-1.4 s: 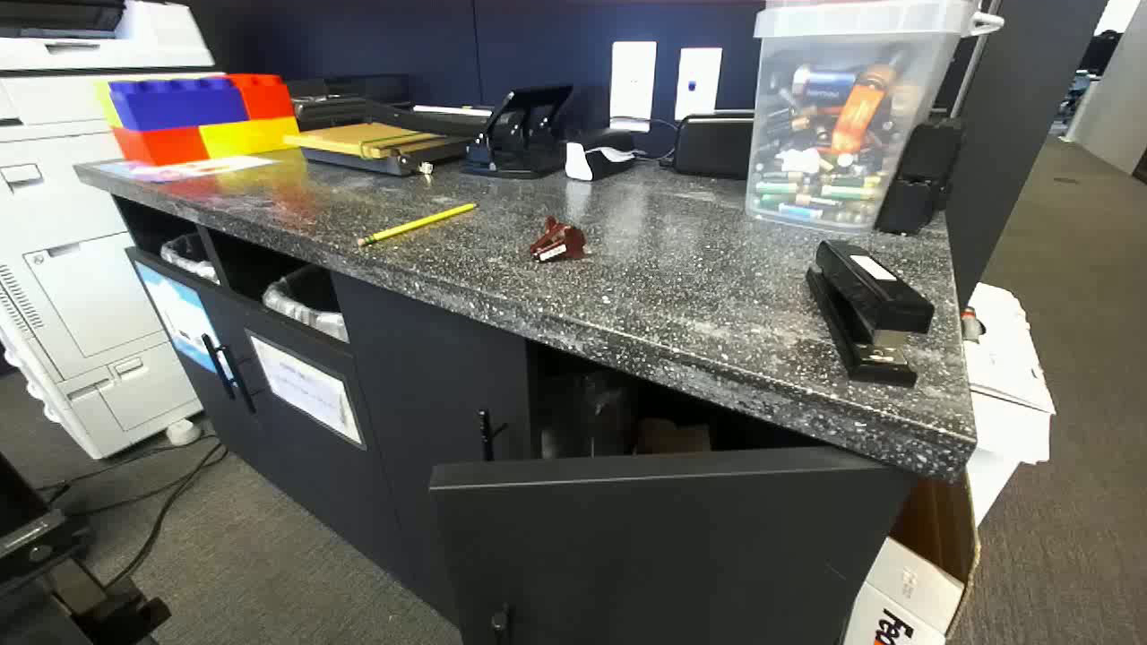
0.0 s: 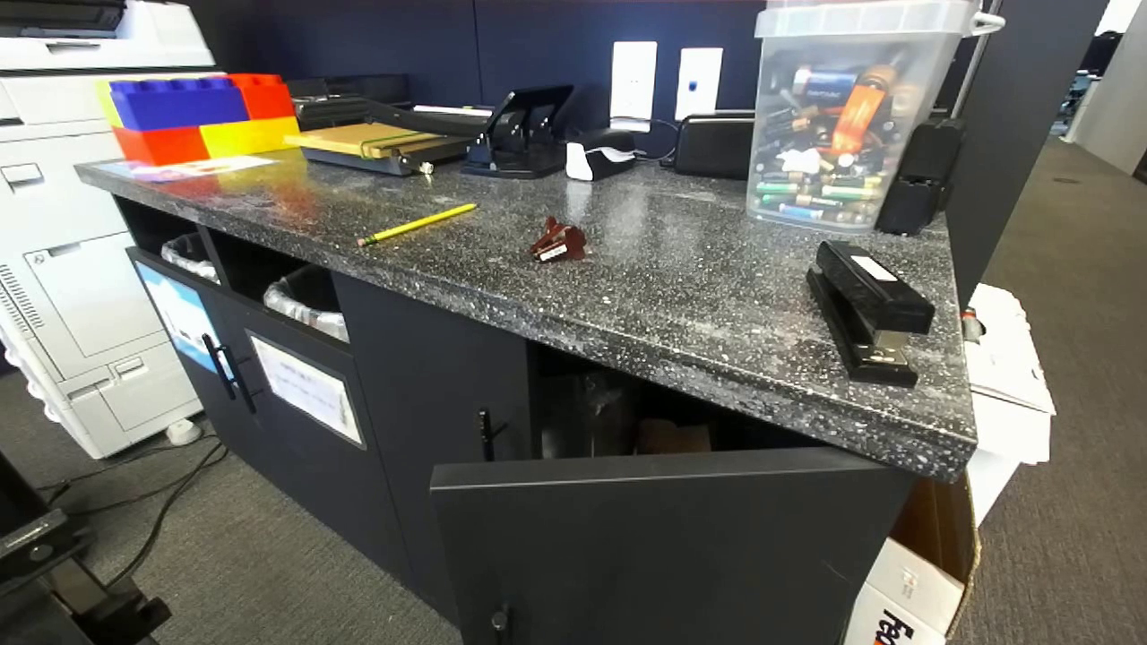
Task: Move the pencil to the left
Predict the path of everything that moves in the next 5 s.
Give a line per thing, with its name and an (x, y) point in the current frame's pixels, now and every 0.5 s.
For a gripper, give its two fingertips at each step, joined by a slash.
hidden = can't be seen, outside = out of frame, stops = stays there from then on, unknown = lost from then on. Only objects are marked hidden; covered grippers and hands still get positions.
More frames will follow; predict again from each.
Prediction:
yellow pencil: (416, 224) (416, 224) (416, 224) (416, 224) (416, 224) (379, 204) (343, 185) (324, 176) (339, 187) (355, 197) (367, 202)
gripper: outside (323, 96)/(259, 89) (398, 190)/(350, 176) (438, 233)/(402, 220) (440, 224)/(428, 219) (443, 210)/(439, 209) (370, 149)/(366, 149) (344, 181)/(340, 180) (356, 185)/(353, 183) (373, 204)/(371, 202) (393, 203)/(391, 200)

